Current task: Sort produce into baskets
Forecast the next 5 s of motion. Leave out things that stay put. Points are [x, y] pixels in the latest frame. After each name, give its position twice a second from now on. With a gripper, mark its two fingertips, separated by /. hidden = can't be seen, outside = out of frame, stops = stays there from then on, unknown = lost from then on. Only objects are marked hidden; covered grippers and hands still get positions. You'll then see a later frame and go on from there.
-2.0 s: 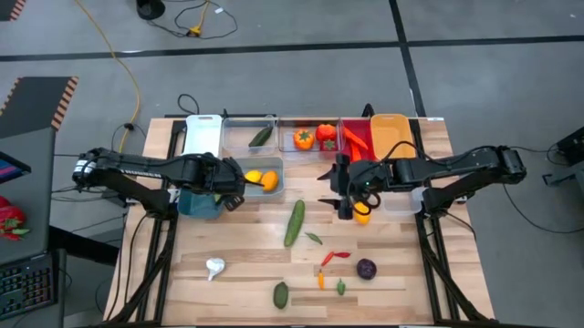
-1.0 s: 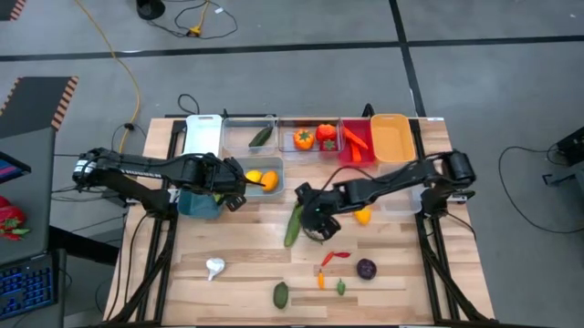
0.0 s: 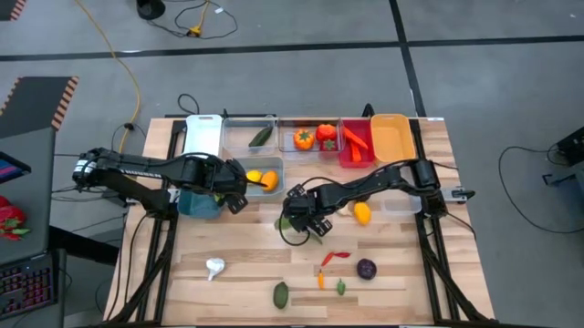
long green cucumber: [295, 220] [288, 219] [272, 212] [267, 209] [264, 206] [263, 206] [248, 201] [224, 185] [202, 190] stops
robot's left gripper: [232, 179]/[241, 191] [261, 195]/[263, 211] [259, 200]/[261, 217] [254, 200]/[257, 217] [254, 204]/[255, 212] [253, 203]/[255, 212] [244, 200]/[246, 209] [217, 183]/[221, 189] [192, 184]/[198, 190] [189, 187]/[197, 195] [185, 189]/[196, 200]
robot's right gripper: [306, 218]/[300, 209] [297, 216]/[293, 206] [278, 214]/[275, 202] [271, 213]/[269, 202] [269, 213]/[267, 202] [269, 214]/[267, 201] [277, 213]/[274, 197] [294, 212]/[291, 196] [293, 213]/[291, 197] [295, 231]/[292, 215] [295, 251]/[291, 234]

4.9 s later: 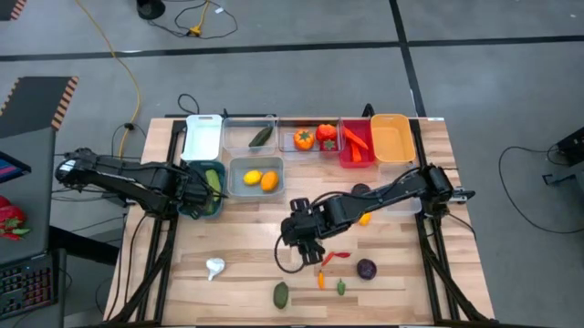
robot's left gripper: [183, 189]/[194, 200] [191, 191]/[202, 201] [193, 191]/[204, 201] [227, 196]/[235, 207] [254, 250]/[261, 261] [267, 284]/[278, 290] [276, 295]/[291, 300] stops
robot's right gripper: [295, 245]/[292, 228] [297, 271]/[288, 255] [295, 270]/[287, 253] [291, 259]/[284, 242] [306, 227]/[301, 210] [331, 201]/[329, 184] [343, 198]/[341, 182] stops

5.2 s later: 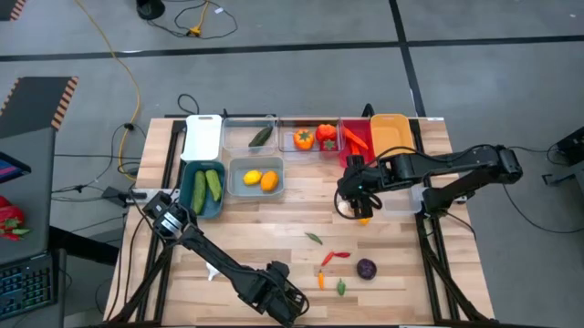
robot's left gripper: [276, 290]/[290, 297] [276, 289]/[290, 297] [279, 290]/[292, 298] [278, 288]/[291, 295] [275, 284]/[284, 291] [261, 197]/[268, 207] [235, 132]/[241, 141] [204, 124]/[211, 133] [199, 121]/[207, 130] [200, 121]/[211, 132] [218, 112]/[230, 122]
robot's right gripper: [343, 199]/[340, 183] [343, 199]/[340, 183] [343, 199]/[340, 183] [343, 199]/[340, 183] [343, 199]/[341, 183] [343, 199]/[341, 183] [342, 199]/[341, 183] [342, 199]/[341, 183] [342, 199]/[341, 183] [339, 199]/[343, 184] [327, 223]/[330, 207]

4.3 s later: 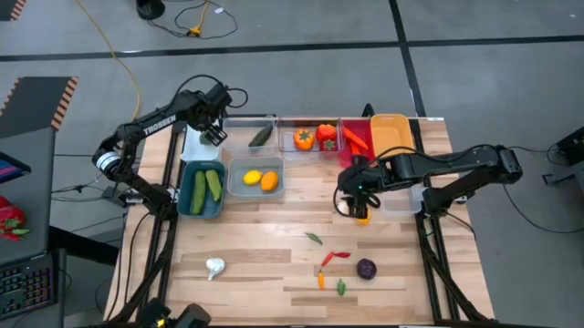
dark green avocado: [206, 138] [207, 144] [208, 150] [208, 152] [208, 152] [208, 152] [208, 152] hidden hidden [208, 152] [208, 152]
thin green chili pepper: [314, 238] [314, 238] [314, 238] hidden hidden hidden hidden hidden hidden [264, 123] hidden
robot's left gripper: [198, 121]/[209, 131] [211, 116]/[222, 126] [236, 113]/[247, 124] [250, 124]/[258, 137] [255, 129]/[262, 143] [257, 131]/[264, 146] [254, 129]/[261, 143] [235, 137]/[242, 152] [239, 162]/[243, 179] [262, 185]/[264, 203] [262, 193]/[263, 211]
robot's right gripper: [341, 199]/[342, 183] [334, 210]/[337, 195] [317, 236]/[319, 220] [314, 240]/[316, 226] [317, 238]/[318, 229] [318, 235]/[319, 232] [315, 228]/[316, 226] [282, 194]/[282, 191] [267, 136]/[267, 134] [266, 121]/[267, 119] [249, 127]/[253, 120]

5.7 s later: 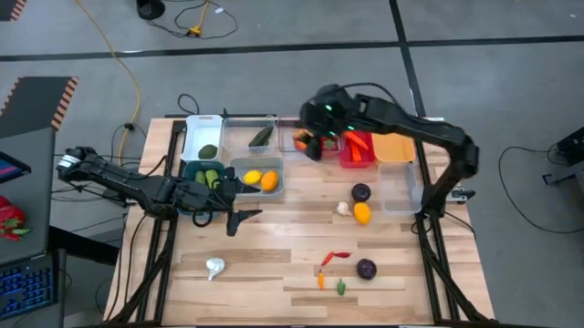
robot's left gripper: [261, 191]/[263, 210] [261, 192]/[264, 211] [263, 194]/[265, 212] [263, 194]/[265, 212] [263, 194]/[265, 212] [263, 195]/[264, 214] [263, 195]/[264, 214] [263, 195]/[264, 214] [260, 195]/[260, 214] [242, 184]/[241, 204] [232, 180]/[233, 199]
robot's right gripper: [293, 139]/[295, 128] [337, 216]/[336, 204] [348, 269]/[346, 255] [352, 268]/[351, 255] [345, 257]/[343, 245] [347, 256]/[345, 248] [342, 256]/[342, 252] [343, 251]/[343, 250] [327, 230]/[327, 229] [271, 166]/[271, 165] [257, 122]/[258, 121]

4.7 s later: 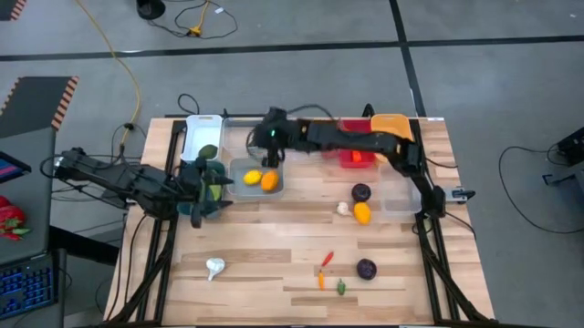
robot's left gripper: [234, 182]/[234, 201] [232, 180]/[233, 199] [231, 180]/[233, 198] [227, 197]/[230, 215] [224, 228]/[229, 244] [209, 242]/[215, 259] [210, 257]/[212, 276] [216, 260]/[218, 279] [218, 258]/[220, 277] stops
robot's right gripper: [259, 138]/[259, 137] [259, 121]/[260, 117] [256, 125]/[259, 114] [258, 129]/[261, 119] [260, 131]/[263, 121] [272, 141]/[274, 131] [279, 141]/[281, 131] [299, 138]/[300, 125] [320, 155]/[320, 141] [323, 167]/[321, 153] [325, 170]/[323, 155]

